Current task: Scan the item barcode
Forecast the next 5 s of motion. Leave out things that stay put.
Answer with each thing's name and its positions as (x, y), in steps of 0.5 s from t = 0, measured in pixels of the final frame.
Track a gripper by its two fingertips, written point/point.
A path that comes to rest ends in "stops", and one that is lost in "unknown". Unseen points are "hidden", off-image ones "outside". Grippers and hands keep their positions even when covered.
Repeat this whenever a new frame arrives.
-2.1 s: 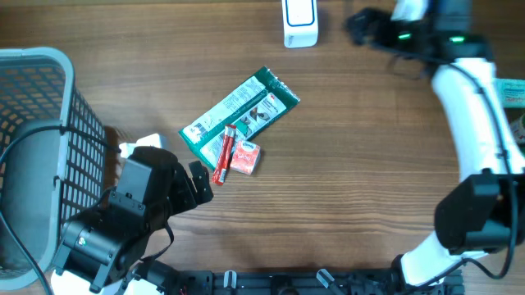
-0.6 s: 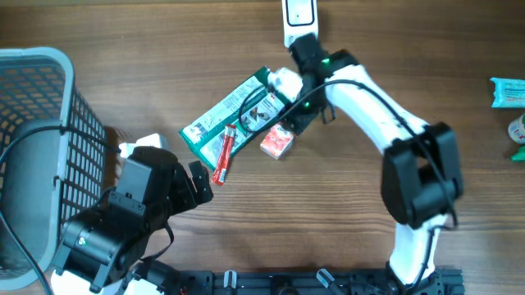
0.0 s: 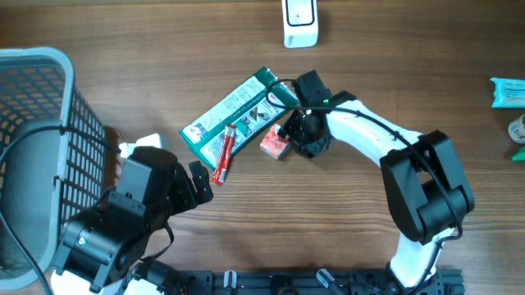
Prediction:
small red tissue pack: (276, 142) (253, 146) (272, 138) (283, 134) (280, 135) (283, 121) (299, 80) (316, 39) (326, 15) hidden (517, 82)
robot's right gripper: (281, 138)/(297, 150) (262, 142)/(262, 142) (278, 132)/(278, 132) (285, 126)/(306, 127) (285, 135)/(292, 135) (282, 135)/(283, 136) (291, 163)/(291, 164) (308, 79)/(309, 78) (326, 2)/(327, 2) (353, 6)/(354, 6) outside

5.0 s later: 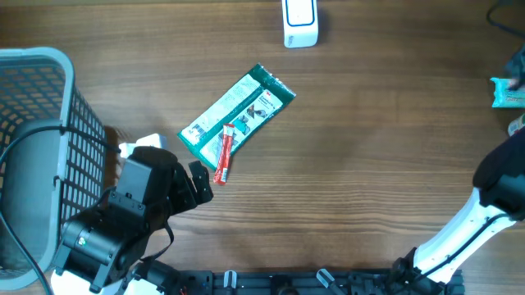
small red tissue pack: (517, 82) (512, 96) (506, 110) stops
red stick sachet: (224, 154) (224, 154) (224, 154) (227, 155) (234, 158) (247, 155) (262, 151) (277, 147) (278, 150) (277, 152) (284, 163)
robot's right gripper: outside outside/(475, 26) (210, 128)/(247, 133) (222, 145)/(244, 145) (235, 150)/(238, 150) (277, 136)/(288, 144) (306, 111)/(306, 111) (293, 128)/(293, 128) (296, 147)/(297, 147) (275, 154)/(296, 143) (277, 162)/(279, 161)

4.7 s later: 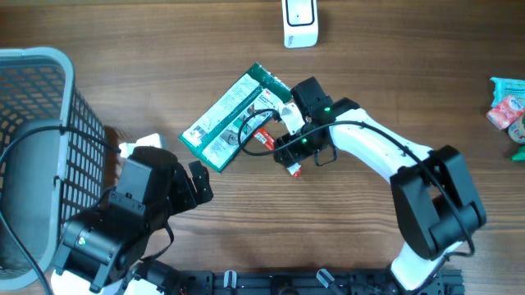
small red tissue pack: (505, 112) (505, 112) (505, 112) (505, 112) (505, 112) (505, 112) (505, 112) (505, 112) (493, 110) stops
red stick sachet: (277, 152) (288, 170) (299, 188) (308, 169) (315, 65) (313, 37) hidden hidden hidden hidden hidden
robot's right gripper: (277, 159)/(295, 148) (281, 165)/(281, 164) (296, 175)/(297, 175) (309, 186)/(309, 186) (307, 67)/(307, 67) (322, 19)/(322, 19) (349, 1)/(349, 1) outside outside (432, 6)/(456, 35) (239, 110)/(268, 132)

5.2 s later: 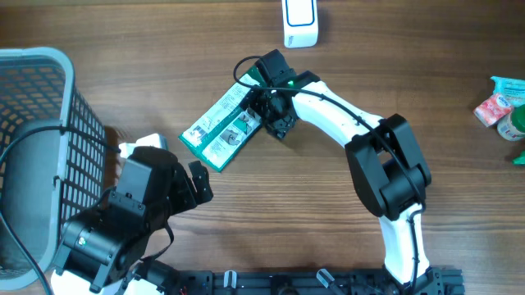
green 3M gloves packet: (236, 116) (269, 116) (305, 119) (293, 140) (262, 172) (247, 184) (247, 184) (246, 183) (263, 146) (271, 113) (273, 104)
robot's left gripper: (161, 187)/(205, 173) (161, 187)/(205, 173) (161, 187)/(205, 173) (175, 155)/(215, 137) (227, 113)/(255, 102) (168, 145)/(209, 131) (110, 216)/(138, 175) (104, 236)/(129, 191) (104, 235)/(128, 190) (139, 190)/(153, 148) (186, 133)/(205, 98)
robot's right gripper: (244, 111)/(267, 130) (266, 126)/(267, 126) (320, 111)/(320, 111) (315, 139)/(315, 139) (298, 148)/(298, 148) (297, 139)/(330, 129) (233, 207)/(266, 185) (220, 224)/(248, 200) (250, 188)/(251, 188) (282, 150)/(282, 150) (281, 127)/(281, 127)

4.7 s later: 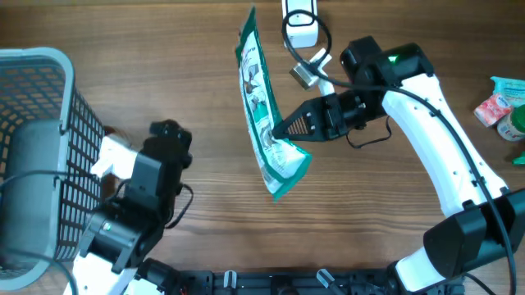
green 3M gloves packet: (268, 108) (276, 101) (288, 109) (263, 135) (247, 140) (228, 137) (226, 125) (234, 113) (235, 111) (261, 114) (288, 117)
robot's left gripper: (157, 168)/(170, 128) (197, 107)/(218, 83) (183, 112)/(215, 111) (206, 120)/(227, 109) (225, 116)/(226, 114) (201, 107)/(201, 107) (191, 105)/(191, 105) (194, 96)/(194, 95) (202, 107)/(189, 83) (188, 166)/(209, 132) (143, 211)/(174, 177)
robot's right gripper: (275, 134)/(275, 134) (281, 124)/(281, 124) (295, 142)/(295, 141) (265, 177)/(265, 176) (259, 169)/(259, 168) (238, 143)/(276, 124) (235, 153)/(267, 112) (244, 144)/(268, 103) (253, 118)/(253, 118) (301, 130)/(302, 130) (306, 136)/(306, 137)

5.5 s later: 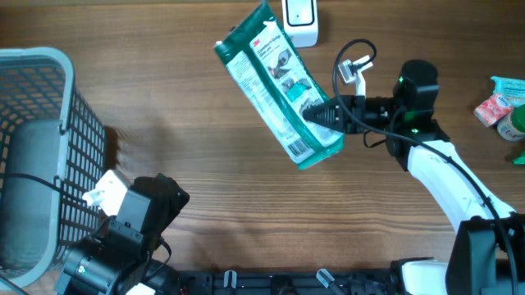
green 3M gloves packet: (279, 86) (254, 53) (257, 16) hidden hidden hidden hidden hidden hidden hidden hidden
robot's right gripper: (305, 115)/(305, 115) (281, 77)/(281, 77) (279, 13)/(279, 12) (302, 13)/(302, 12) outside outside outside (440, 157)/outside (396, 153)/(453, 124) (393, 144)/(422, 141) (381, 149)/(419, 151)

